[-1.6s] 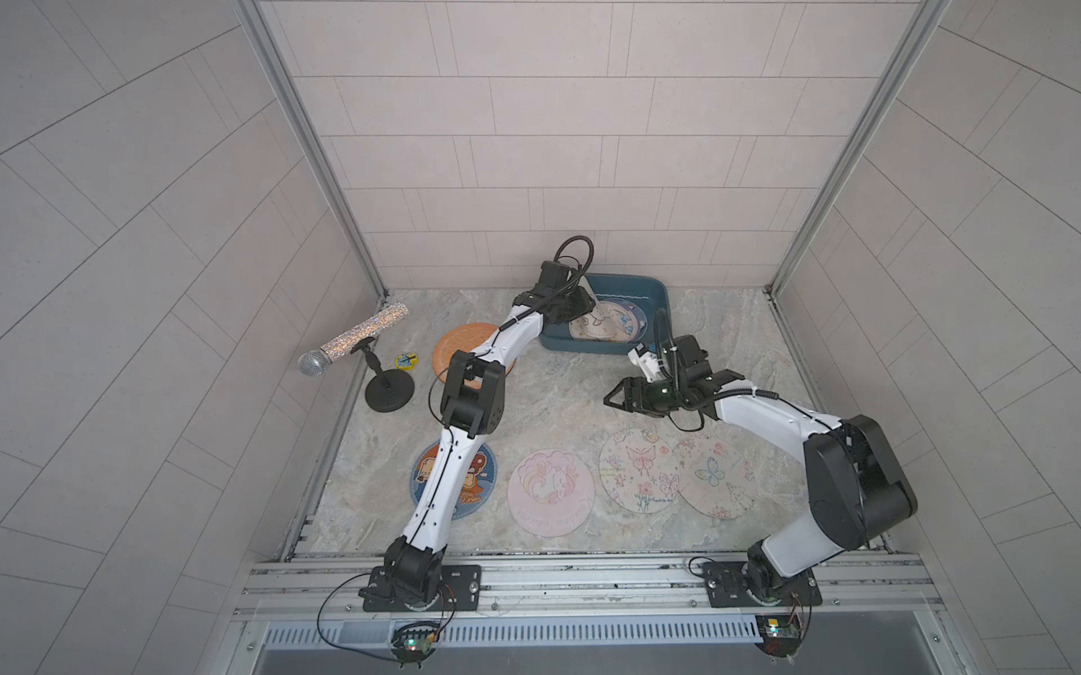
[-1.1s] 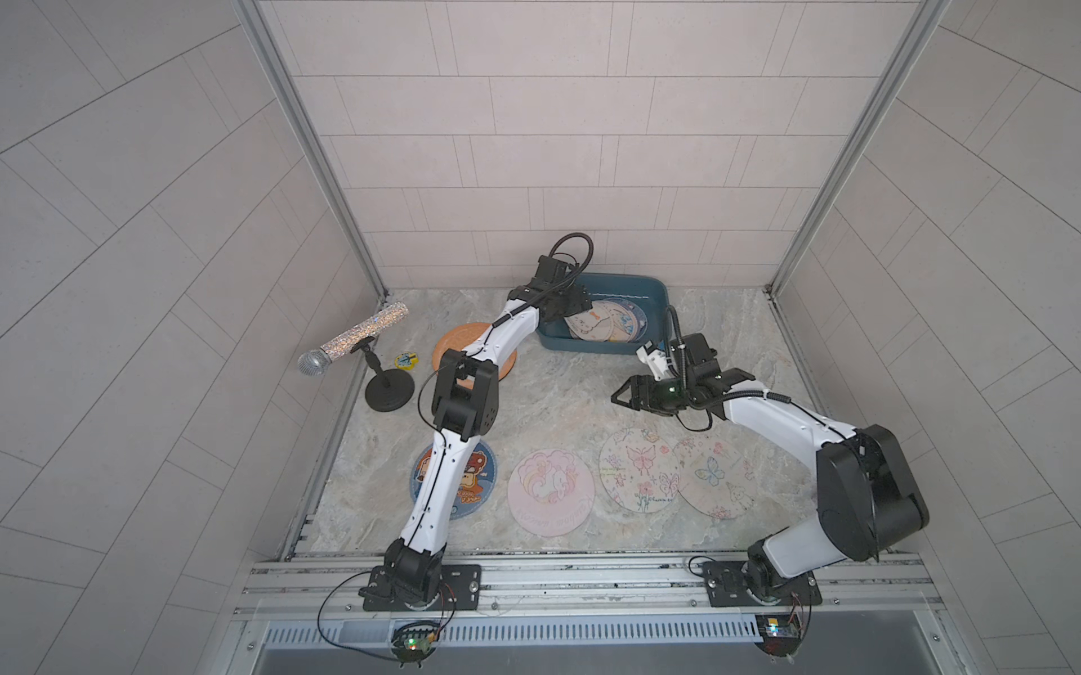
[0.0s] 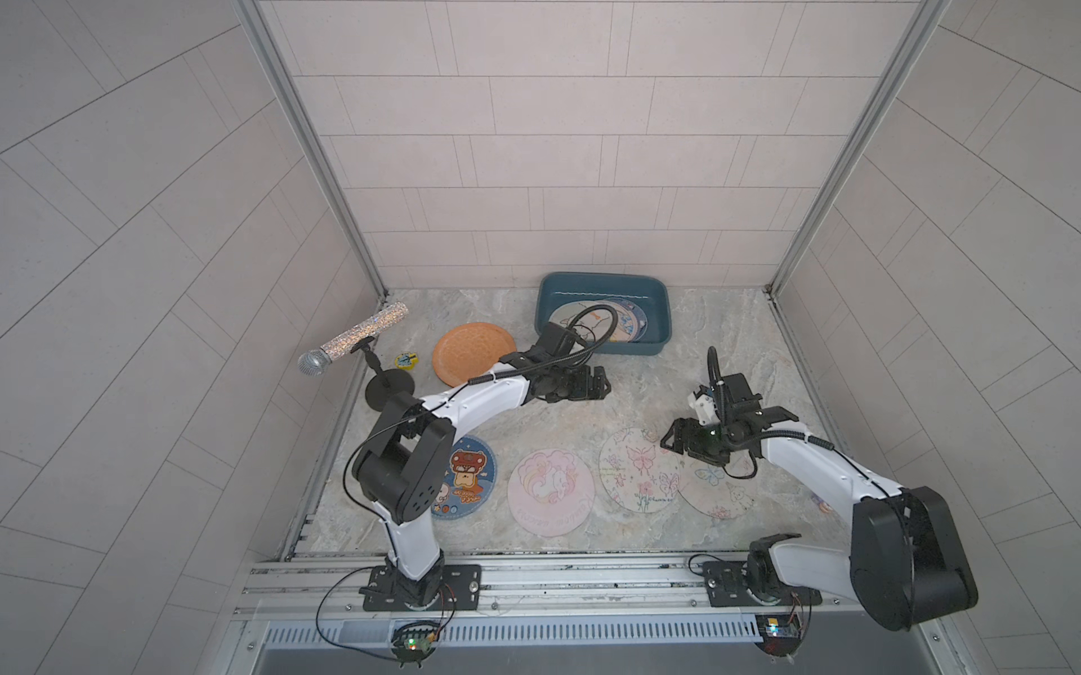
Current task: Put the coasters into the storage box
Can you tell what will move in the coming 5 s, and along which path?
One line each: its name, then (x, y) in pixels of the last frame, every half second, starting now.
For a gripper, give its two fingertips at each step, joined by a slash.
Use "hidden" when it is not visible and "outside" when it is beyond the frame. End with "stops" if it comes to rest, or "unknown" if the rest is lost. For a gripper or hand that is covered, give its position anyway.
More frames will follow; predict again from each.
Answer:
white floral coaster: (640, 471) (640, 471) (640, 471) (639, 471) (638, 471) (637, 464) (637, 423) (626, 356) (600, 304) (589, 317) (595, 317)
left gripper: (606, 371)/(608, 397) (612, 396)/(612, 421) (617, 420)/(616, 446) (622, 429)/(620, 454) (625, 433)/(622, 456) (619, 428)/(619, 452) (590, 400)/(596, 425) (560, 385)/(571, 408) (547, 386)/(561, 408) (546, 386)/(557, 410) (539, 393)/(549, 418)
right gripper: (676, 420)/(660, 444) (677, 427)/(662, 451) (679, 434)/(664, 458) (675, 436)/(660, 459) (669, 444)/(658, 462) (666, 451)/(659, 459) (658, 407)/(653, 413) (641, 342)/(636, 347) (610, 290)/(605, 295) (606, 302)/(603, 307) (616, 299)/(608, 312)

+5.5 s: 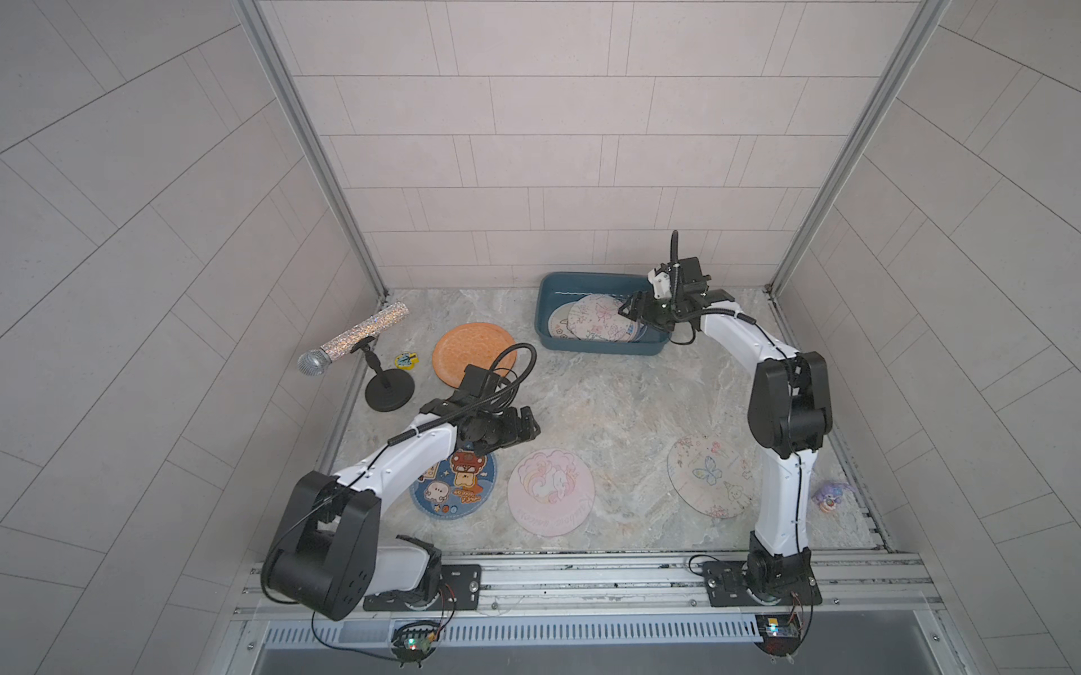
pink coaster: (551, 491) (551, 491) (551, 491) (551, 491) (551, 491) (551, 491) (551, 491) (551, 491) (553, 476) (565, 403) (602, 333)
left gripper: (530, 408)/(539, 434) (532, 431)/(538, 459) (530, 448)/(534, 477) (529, 456)/(532, 487) (529, 459)/(533, 490) (530, 460)/(533, 491) (530, 462)/(533, 491) (531, 467)/(532, 491) (540, 460)/(540, 470) (570, 390)/(570, 398) (602, 321)/(602, 327)
right gripper: (630, 297)/(618, 312) (616, 377)/(604, 399) (600, 432)/(589, 458) (590, 451)/(581, 478) (586, 454)/(578, 481) (583, 455)/(576, 482) (581, 456)/(574, 483) (582, 456)/(575, 483) (594, 450)/(584, 476) (621, 426)/(605, 449) (634, 420)/(615, 442)

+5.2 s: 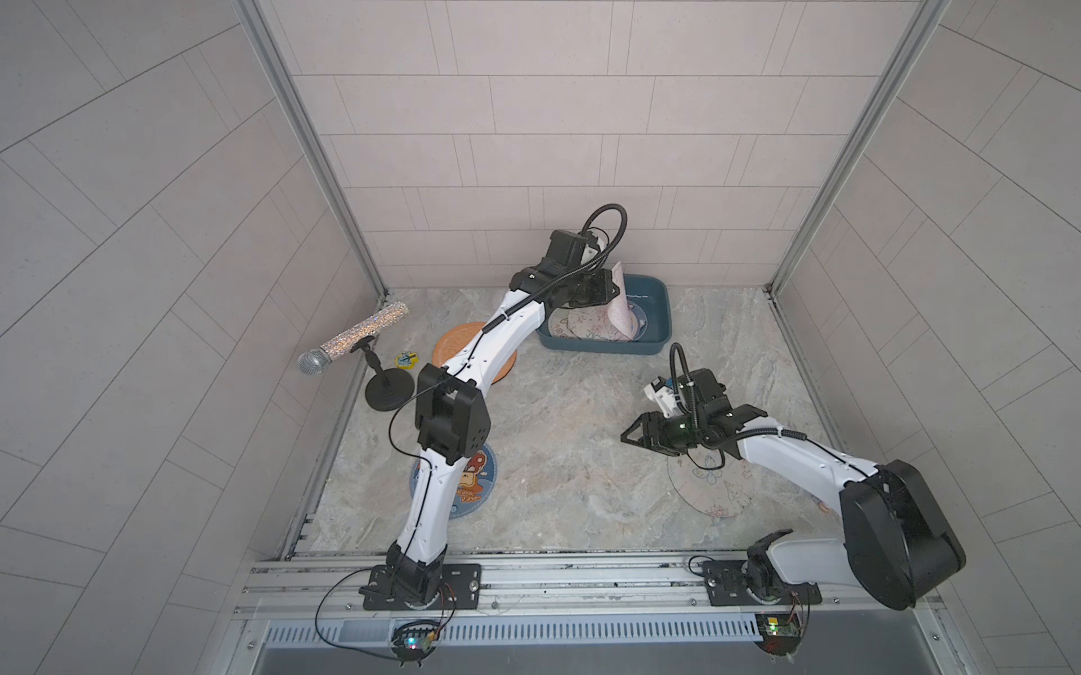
pink coaster: (620, 300) (609, 310) (601, 316) stops
beige butterfly coaster: (713, 474) (713, 474) (713, 474) (713, 474) (713, 474) (713, 474) (713, 474) (705, 474) (680, 475) (663, 481) (645, 478)
left gripper: (616, 289)/(616, 294) (591, 302)/(592, 308) (588, 298)/(591, 310) (592, 296)/(595, 313) (591, 304)/(595, 323) (583, 320)/(590, 342) (581, 326)/(589, 348) (585, 331)/(593, 353) (595, 346)/(600, 370) (594, 366)/(599, 394) (592, 385)/(596, 414)
right gripper: (640, 417)/(620, 439) (640, 414)/(620, 436) (646, 409)/(627, 431) (671, 406)/(655, 429) (708, 410)/(694, 434) (739, 426)/(726, 451) (735, 427)/(721, 452) (722, 419)/(705, 443) (695, 416)/(678, 440) (678, 429)/(666, 456) (662, 439)/(650, 467)

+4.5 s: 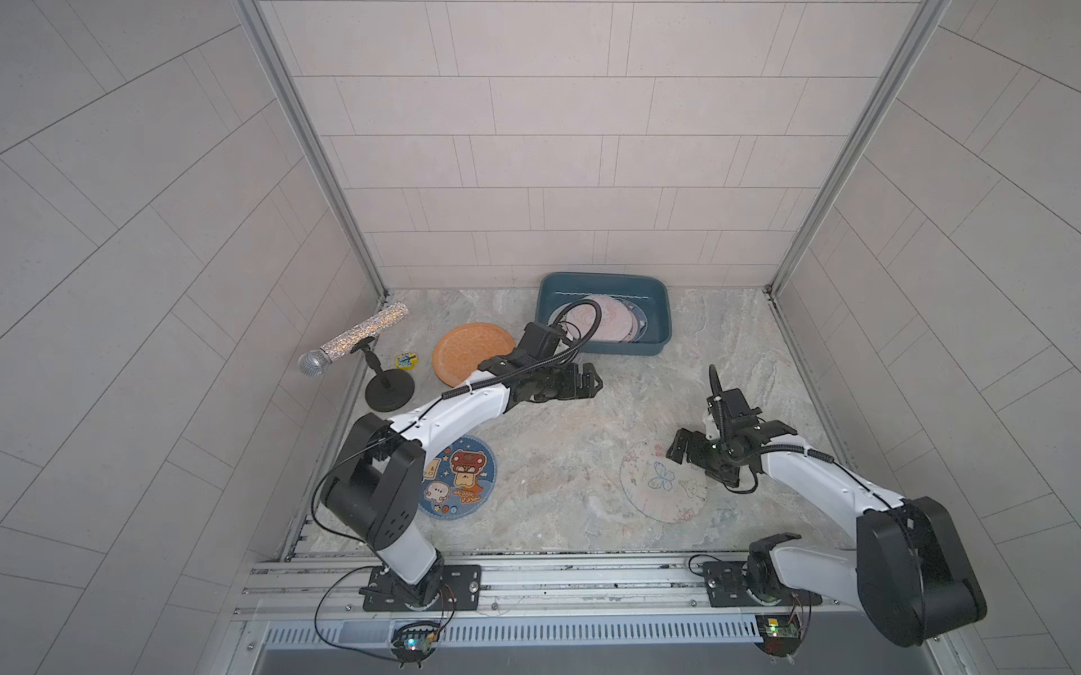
beige butterfly coaster: (664, 481) (646, 478) (629, 475) (613, 473) (606, 472) (606, 472) (606, 472) (606, 472) (606, 471) (610, 453) (620, 383)
left gripper: (595, 364)/(600, 393) (592, 384)/(596, 413) (588, 405)/(592, 433) (583, 429)/(586, 458) (583, 442)/(583, 472) (584, 444)/(583, 475) (585, 442)/(583, 473) (586, 442)/(584, 471) (586, 452)/(586, 465) (597, 435)/(596, 444) (619, 374)/(617, 381)
right gripper: (679, 429)/(667, 456) (663, 438)/(651, 466) (648, 445)/(637, 474) (636, 445)/(628, 474) (634, 445)/(627, 474) (634, 444)/(627, 473) (633, 444)/(626, 472) (632, 444)/(625, 472) (630, 444)/(624, 472) (640, 438)/(631, 466) (650, 433)/(637, 459)

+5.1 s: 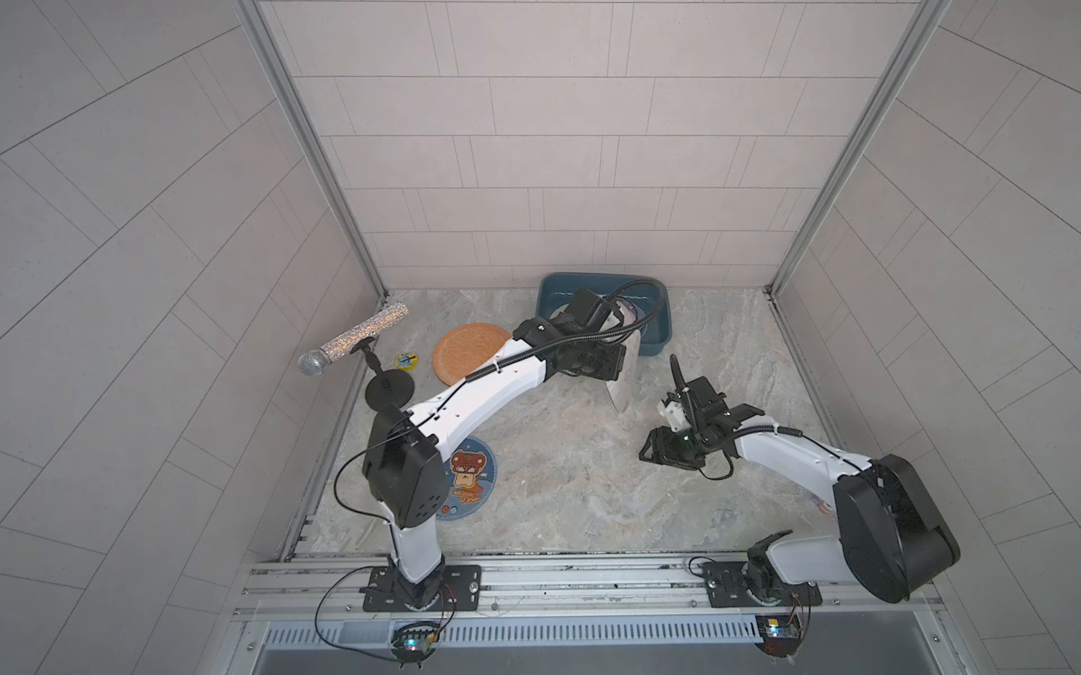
beige butterfly coaster: (622, 366) (623, 322) (610, 290) (591, 306) (581, 314) stops
left gripper: (623, 359)/(622, 366) (628, 317)/(627, 324) (608, 289)/(608, 294) (580, 301)/(580, 306) (575, 297)/(577, 310) (568, 297)/(571, 316) (513, 295)/(520, 321) (482, 305)/(490, 325) (469, 305)/(476, 326) (471, 307)/(476, 327) (481, 314)/(485, 335)
right gripper: (652, 432)/(638, 457) (655, 435)/(642, 459) (655, 432)/(640, 456) (655, 432)/(640, 457) (655, 431)/(640, 456) (655, 427)/(640, 451) (650, 425)/(635, 449) (644, 419)/(629, 443) (637, 409)/(620, 434) (632, 404)/(615, 427) (632, 402)/(615, 425)

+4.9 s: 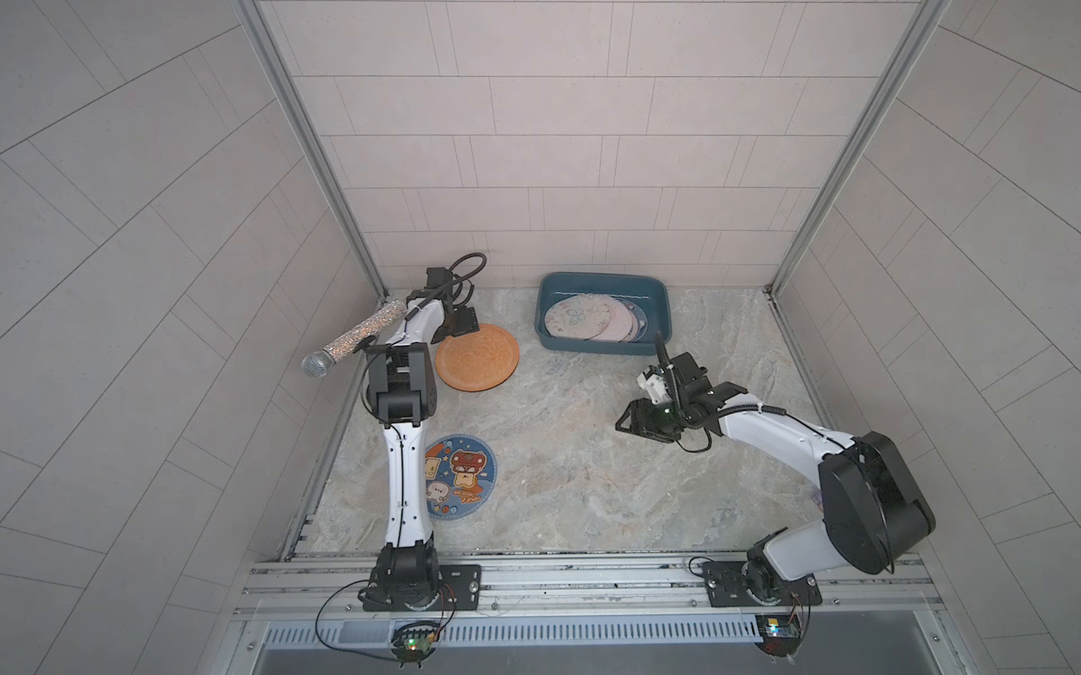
orange coaster: (478, 358) (507, 379) (539, 398) (560, 406) (564, 407) (564, 407) (564, 406) (564, 404) (565, 404) (568, 407) (573, 393)
left gripper: (475, 310)/(480, 331) (505, 330)/(506, 353) (530, 361)/(530, 385) (540, 386)/(540, 412) (530, 381)/(532, 408) (534, 377)/(537, 404) (539, 375)/(543, 402) (545, 377)/(548, 403) (548, 383)/(551, 403) (552, 393)/(552, 403) (559, 381)/(559, 387)
right gripper: (632, 402)/(615, 425) (633, 402)/(616, 425) (633, 405)/(616, 430) (628, 414)/(615, 438) (611, 400)/(603, 425) (604, 390)/(596, 415) (597, 384)/(590, 409) (592, 385)/(587, 410) (589, 385)/(584, 410) (592, 387)/(587, 411) (620, 399)/(609, 424)

